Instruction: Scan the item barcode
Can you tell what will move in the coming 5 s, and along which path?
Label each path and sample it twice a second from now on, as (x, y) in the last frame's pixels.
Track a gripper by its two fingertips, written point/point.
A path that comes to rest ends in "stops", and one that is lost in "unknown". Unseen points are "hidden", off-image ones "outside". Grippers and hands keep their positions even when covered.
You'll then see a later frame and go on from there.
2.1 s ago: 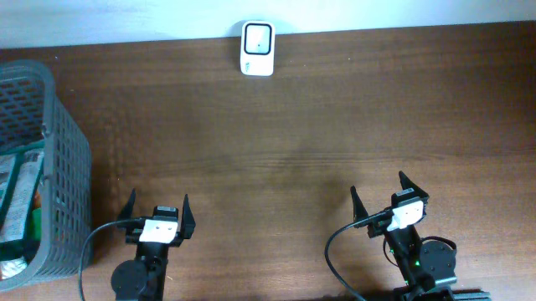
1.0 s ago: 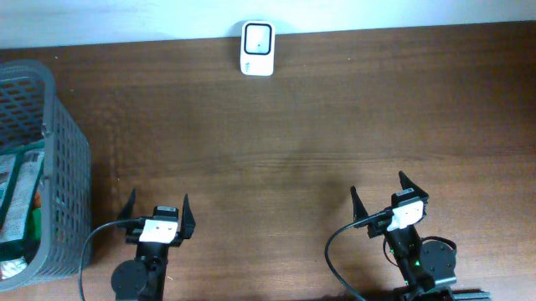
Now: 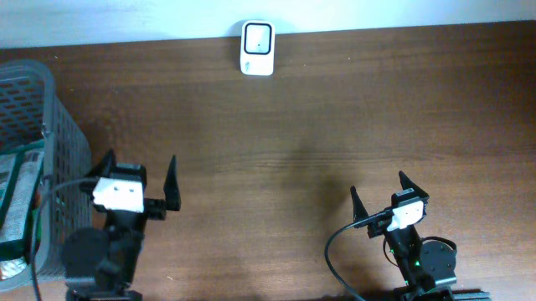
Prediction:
green and white flat pouch: (13, 201) (13, 201) (13, 201) (13, 201) hidden hidden hidden hidden (241, 142) stops
robot's left gripper: (116, 153)/(172, 159) (114, 76)/(170, 83) outside/(5, 118) outside/(35, 155) (10, 179)/(51, 169) (23, 182)/(23, 182) outside (204, 91)/(204, 91) (243, 83)/(284, 93) outside/(41, 93) outside

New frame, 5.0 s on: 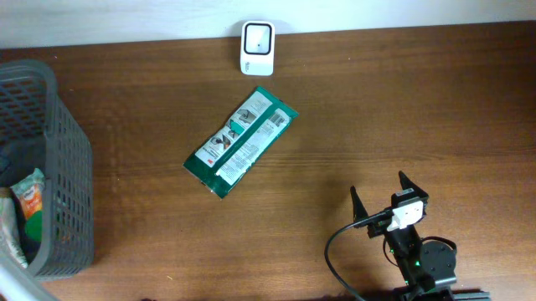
small jar with green lid: (36, 225) (36, 225) (36, 225) (61, 156) (182, 81) (312, 138) (317, 152) stops
robot's left gripper: outside (24, 237)/(57, 199) (37, 246)/(66, 214) outside/(6, 172) (181, 65)/(212, 67) (308, 146)/(328, 156) (219, 51)/(267, 59) outside/(8, 73) (5, 201)/(33, 181) (32, 203)/(32, 203) (198, 130)/(198, 130)

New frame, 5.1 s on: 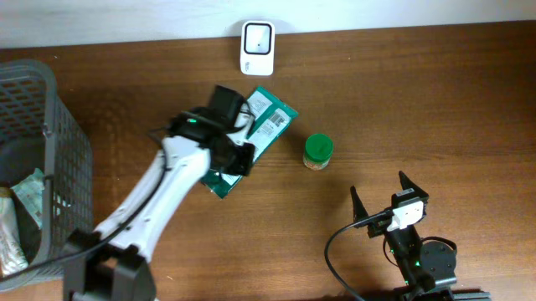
mint green wipes packet: (37, 196) (37, 196) (37, 196) (37, 196) (37, 196) (37, 196) (120, 193) (204, 189) (254, 187) stops
robot's left gripper: (242, 164)/(242, 164) (245, 142)/(273, 152) outside (4, 184)/(32, 162) (20, 199)/(47, 179) (49, 200)/(49, 200) (187, 130)/(187, 130) (236, 173)/(265, 181) outside/(15, 109) outside/(17, 211) (16, 238)/(16, 238)

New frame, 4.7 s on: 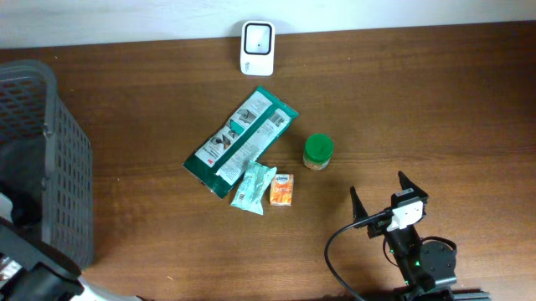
white tube with gold cap: hidden hidden (158, 114) (196, 162) stops
robot's left gripper: outside/(31, 223) (12, 203)/(13, 203) (171, 133)/(172, 133) (186, 159)/(203, 162) (170, 112)/(208, 116) (134, 115)/(174, 118) stops
robot's right gripper: (354, 188)/(396, 174) (354, 188)/(396, 174) (354, 188)/(396, 174) (354, 188)/(396, 174) (354, 188)/(396, 174) (354, 188)/(396, 174) (354, 188)/(396, 174) (348, 193)/(388, 176) (325, 134)/(361, 125) (298, 138)/(332, 138) (307, 144)/(328, 139)

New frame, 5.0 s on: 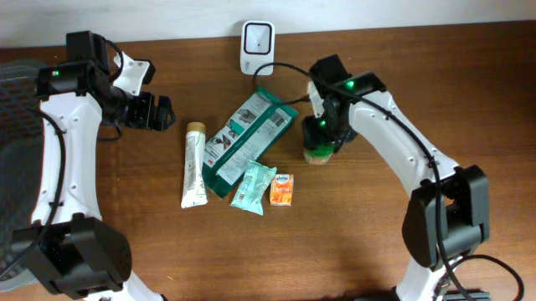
small jar with green lid: (319, 147) (317, 160) (314, 161) (282, 146) (283, 131) (273, 63) hidden hidden (446, 143) stops
robot's right gripper: (307, 144)/(328, 139) (307, 167)/(323, 147) (294, 160)/(325, 159) (272, 151)/(286, 145) (307, 97)/(307, 99) (267, 66)/(283, 53) (260, 33)/(266, 18) (339, 90)/(356, 82) (444, 133)/(461, 142) (413, 88)/(447, 110) (265, 144)/(289, 138)

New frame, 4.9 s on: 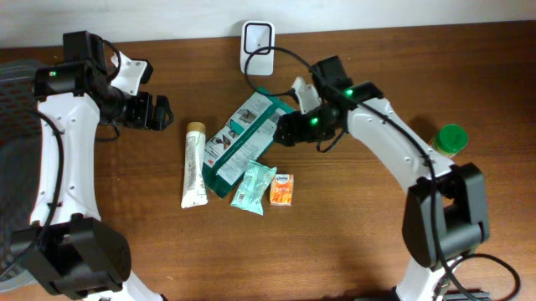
mint green wipes packet: (254, 187) (254, 187) (251, 187) (301, 156) (317, 143) (320, 139) (304, 105) (270, 54) (260, 23) (268, 7) (364, 118)
robot's right gripper: (275, 139)/(299, 135) (249, 159)/(271, 151) (257, 176)/(262, 174) (331, 157)/(331, 157) (319, 139)/(339, 150) (326, 137)/(326, 137) (349, 145)/(349, 145) (290, 48)/(290, 48) (262, 19)/(263, 18) (275, 10)/(276, 10) (393, 126)/(393, 126)

